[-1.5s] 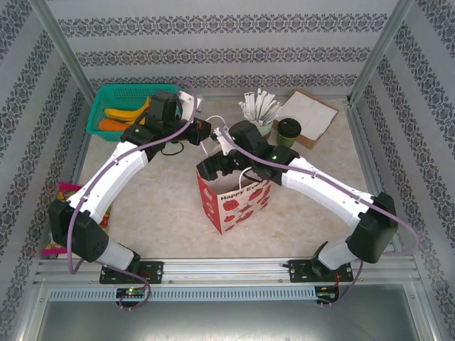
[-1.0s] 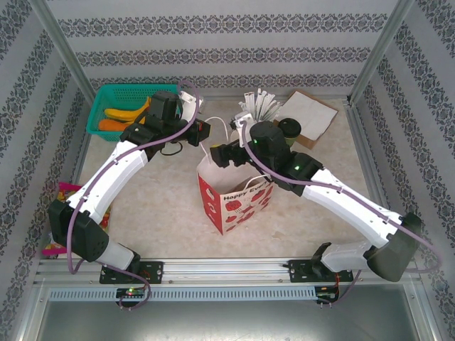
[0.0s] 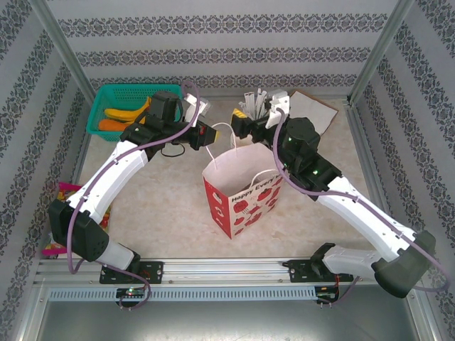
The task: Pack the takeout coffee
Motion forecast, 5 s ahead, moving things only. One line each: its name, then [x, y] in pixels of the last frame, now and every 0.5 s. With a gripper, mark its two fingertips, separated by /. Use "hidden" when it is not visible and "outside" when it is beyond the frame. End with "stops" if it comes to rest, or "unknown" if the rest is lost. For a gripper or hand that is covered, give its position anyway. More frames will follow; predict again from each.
red and white paper bag: [242, 188] [238, 186] [234, 185] [217, 170] [223, 186] [223, 186] [217, 165] [218, 159] stops
robot's left gripper: [219, 134]/[219, 134] [214, 130]/[214, 131] [214, 128]/[214, 129] [214, 113]/[215, 113] [225, 124]/[225, 124] [220, 120]/[225, 125] [208, 117]/[218, 125] [206, 117]/[219, 126] [169, 119]/[195, 127] [120, 136]/[152, 132] [118, 137]/[150, 133]
robot's right gripper: [236, 111]/[265, 102] [252, 138]/[275, 121] [250, 166]/[265, 146] [229, 174]/[230, 172] [210, 186]/[213, 175] [237, 181]/[249, 157] [245, 170]/[266, 148] [245, 151]/[267, 135] [239, 131]/[252, 117] [230, 127]/[235, 120] [226, 127]/[226, 127]

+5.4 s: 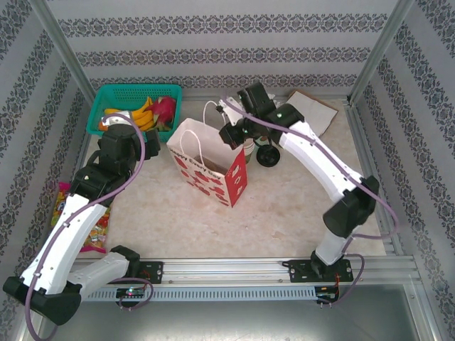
red and white paper bag: [210, 163] [219, 169] [225, 172] stops
robot's left gripper: [118, 138]/[150, 133] [128, 145]/[158, 139] [139, 149]/[167, 143] [141, 150]/[169, 144] [142, 150]/[169, 144] [140, 149]/[168, 143] [149, 143]/[175, 137] [151, 136]/[177, 133] [150, 137]/[177, 133] [149, 139]/[176, 134] [149, 140]/[176, 136]
robot's right gripper: [222, 136]/[223, 136] [243, 151]/[244, 150] [241, 157]/[242, 157] [240, 155]/[241, 155] [241, 156]/[242, 155] [235, 158]/[254, 152] [272, 136]/[300, 134] [302, 132]/[326, 142] [290, 127]/[311, 135] [283, 122]/[303, 128] [281, 126]/[300, 132]

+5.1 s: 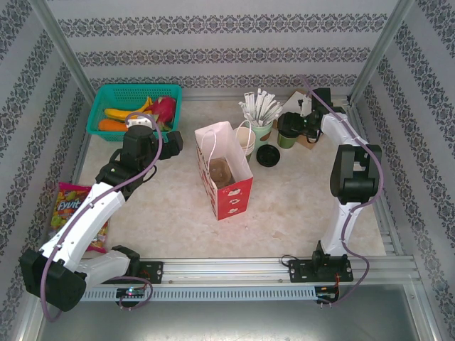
green coffee cup with black lid: [288, 133] [292, 148] [296, 163] [281, 182] [269, 186] stops
robot's right gripper: [281, 126]/[300, 132] [285, 132]/[302, 137] [288, 154]/[306, 161] [275, 173]/[293, 178] [259, 180]/[278, 183] [257, 182]/[280, 184] [260, 173]/[284, 178] [259, 180]/[286, 182] [259, 181]/[285, 183] [258, 183]/[284, 185] [256, 183]/[282, 185]

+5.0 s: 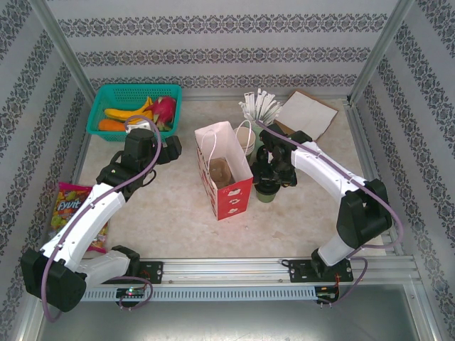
green coffee cup with black lid: [267, 188] [266, 188] [269, 187] [271, 187] [271, 188] [271, 188] [273, 188] [275, 187] [278, 187] [282, 187] [292, 190]
robot's left gripper: [148, 148]/[174, 142] [148, 148]/[174, 142] [148, 148]/[174, 142] [149, 149]/[175, 143] [150, 149]/[176, 143] [150, 150]/[176, 144] [149, 150]/[175, 144] [149, 150]/[175, 144] [148, 150]/[174, 144] [155, 126]/[181, 124] [192, 115]/[209, 125]
robot's right gripper: [256, 183]/[282, 185] [256, 184]/[281, 187] [254, 185]/[279, 188] [262, 182]/[286, 187] [259, 186]/[284, 190] [260, 184]/[285, 187] [261, 186]/[287, 186] [262, 187]/[288, 187] [264, 187]/[287, 187] [270, 186]/[293, 185] [283, 192]/[307, 190]

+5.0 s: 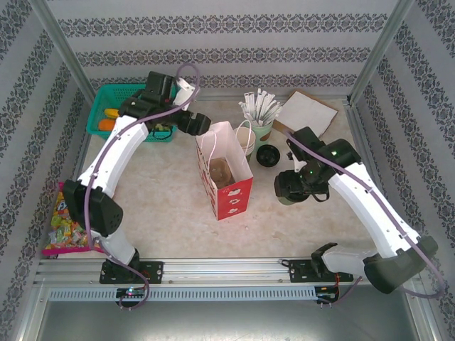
red and white paper bag: [223, 170] [223, 168] [222, 177] [225, 181] [224, 181] [224, 182] [223, 183] [220, 187] [214, 190] stops
green coffee cup with black lid: [292, 190] [294, 190] [267, 172] [248, 163] [234, 175] [230, 176] [226, 178] [226, 182] stops
robot's left gripper: [191, 115]/[209, 125] [212, 125]/[213, 126] [209, 136]/[209, 136] [207, 139]/[210, 140] [198, 134]/[215, 139] [190, 135]/[209, 140] [196, 142]/[214, 146] [204, 150]/[208, 151] [201, 158]/[201, 158] [184, 148]/[195, 151] [182, 156]/[191, 158]
robot's right gripper: [282, 192]/[307, 190] [285, 191]/[311, 189] [265, 175]/[291, 168] [246, 170]/[271, 161] [231, 179]/[256, 169] [220, 181]/[244, 171] [216, 182]/[239, 171] [221, 185]/[244, 176] [224, 183]/[248, 175] [221, 186]/[244, 176] [219, 189]/[240, 176]

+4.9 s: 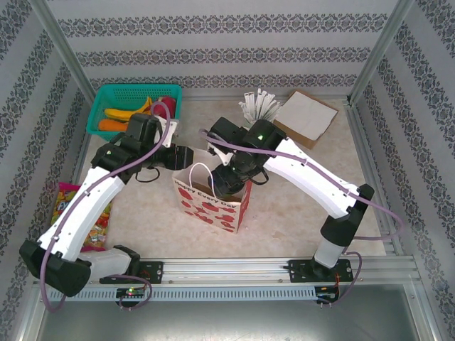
red and white paper bag: [213, 190] [215, 190] [219, 187] [220, 186] [221, 184] [221, 183] [221, 182] [220, 181] stops
green coffee cup with black lid: [229, 183] [228, 184] [230, 192] hidden hidden hidden hidden hidden hidden hidden hidden
robot's left gripper: [180, 154]/[192, 156] [190, 157]/[191, 157] [196, 148]/[196, 148] [194, 147]/[195, 147] [197, 143]/[197, 143] stops
robot's right gripper: [220, 188]/[241, 176] [219, 191]/[239, 177] [225, 196]/[244, 181] [228, 193]/[247, 178] [232, 200]/[248, 184] [232, 196]/[249, 181] [231, 196]/[248, 182] [230, 196]/[247, 181] [229, 194]/[246, 179] [230, 193]/[247, 180] [227, 191]/[244, 177]

